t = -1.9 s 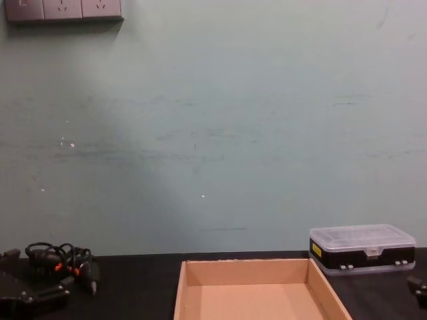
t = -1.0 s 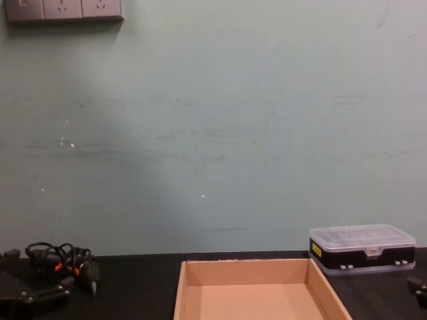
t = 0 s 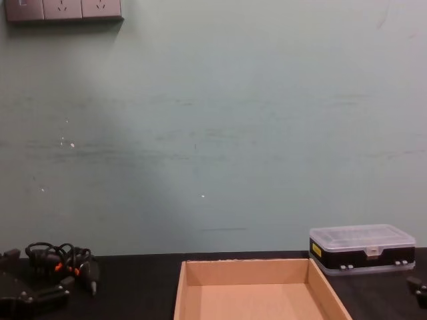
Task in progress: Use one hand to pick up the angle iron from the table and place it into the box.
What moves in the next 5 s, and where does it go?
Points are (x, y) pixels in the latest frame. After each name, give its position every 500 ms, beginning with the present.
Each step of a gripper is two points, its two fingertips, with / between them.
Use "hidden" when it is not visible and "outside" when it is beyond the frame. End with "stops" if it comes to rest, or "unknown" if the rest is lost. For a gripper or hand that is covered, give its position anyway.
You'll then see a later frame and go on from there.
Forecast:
robot's right gripper: (414, 285)/outside (413, 271)/outside (411, 262)/outside outside/(413, 286) outside outside outside outside outside outside outside

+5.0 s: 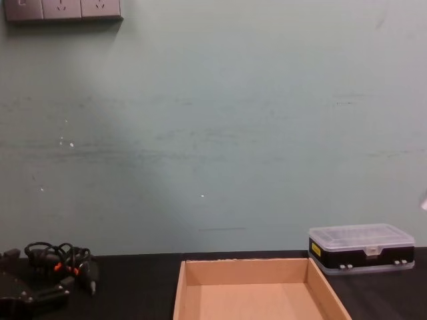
silver angle iron bracket: hidden hidden (320, 278) (298, 288) (295, 300) (298, 309) stops
robot's right gripper: outside (351, 308)/(354, 303) (326, 262)/(331, 259) (301, 278)/(305, 275) (300, 294)/(304, 290) (295, 295)/(310, 282) (293, 275)/(320, 248) (297, 284)/(317, 244) outside/(303, 305) outside outside

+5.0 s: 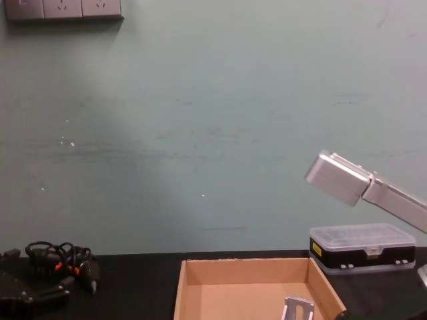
silver angle iron bracket: hidden hidden hidden hidden hidden hidden (252, 271) (233, 293) (240, 307) (245, 313) (245, 313)
robot's right gripper: outside outside outside outside outside (276, 293)/(277, 288) (254, 254)/(257, 250) (234, 276)/(237, 273) (239, 297)/(242, 293) (238, 306)/(248, 295) (237, 281)/(261, 254)

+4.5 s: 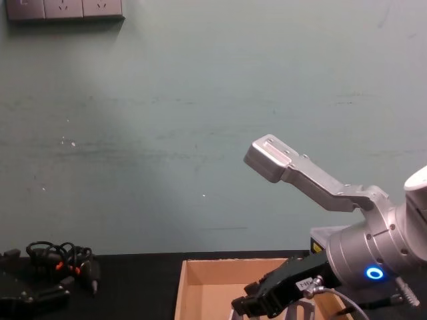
robot's right gripper: (238, 306)/(248, 295) (237, 281)/(261, 254) (232, 275)/(262, 237) outside/(275, 286) outside outside outside outside outside outside (230, 285)/(249, 265)

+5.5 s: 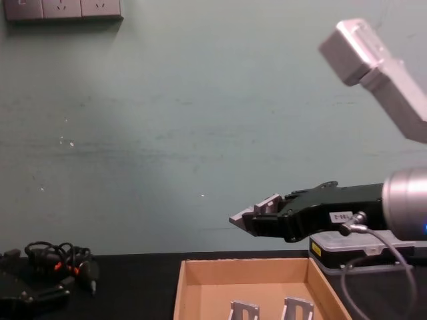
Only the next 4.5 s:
silver angle iron bracket: (257, 215) (257, 243) (259, 258) (260, 272) (263, 282) (266, 297) (266, 301) stops
robot's right gripper: (249, 222)/(268, 208) (247, 249)/(265, 238) (246, 268)/(263, 258) (249, 279)/(266, 269) (254, 289)/(271, 279) (251, 294)/(272, 280) (247, 283)/(284, 261) (255, 245)/(295, 219) (308, 256)/(351, 225) (341, 263)/(387, 231)

